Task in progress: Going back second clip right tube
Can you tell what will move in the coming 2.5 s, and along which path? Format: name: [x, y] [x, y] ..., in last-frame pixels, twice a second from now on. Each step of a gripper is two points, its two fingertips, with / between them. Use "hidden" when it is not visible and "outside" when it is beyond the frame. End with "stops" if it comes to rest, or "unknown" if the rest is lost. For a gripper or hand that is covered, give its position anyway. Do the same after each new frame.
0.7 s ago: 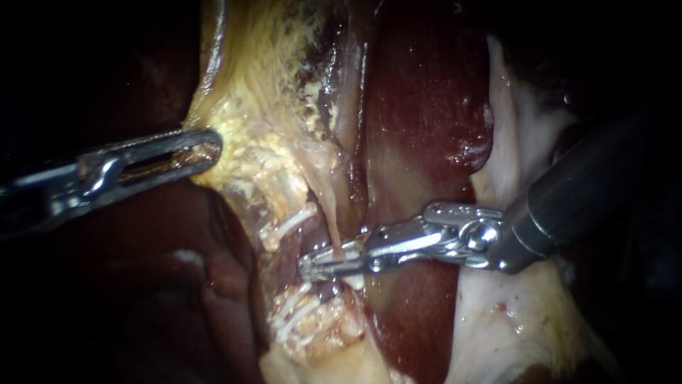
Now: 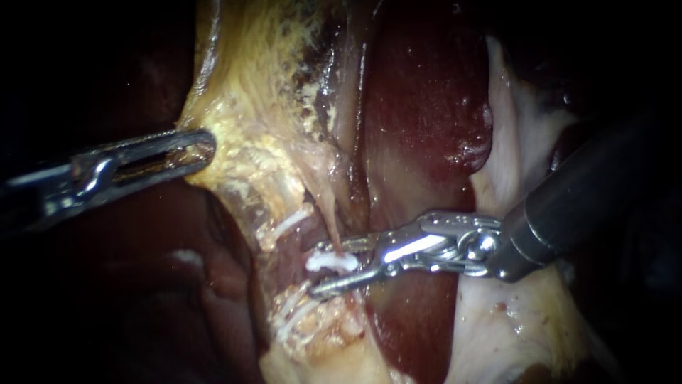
white surgical clip: [332, 261] [329, 264] [328, 266] [327, 267] [334, 267] [345, 267]
yellowish gallbladder tissue: [277, 112] [272, 113] [266, 113] [268, 113] [281, 113] [309, 109]
left gripper: [213, 140]/[211, 153] [208, 143]/[206, 156] [201, 142]/[199, 155] [206, 142]/[204, 155] [229, 144]/[227, 157] [287, 134]/[285, 147]
right gripper: [313, 250]/[311, 291] [325, 233]/[319, 285] [361, 218]/[364, 279] [405, 188]/[412, 257] [409, 176]/[417, 247] [407, 176]/[416, 247]

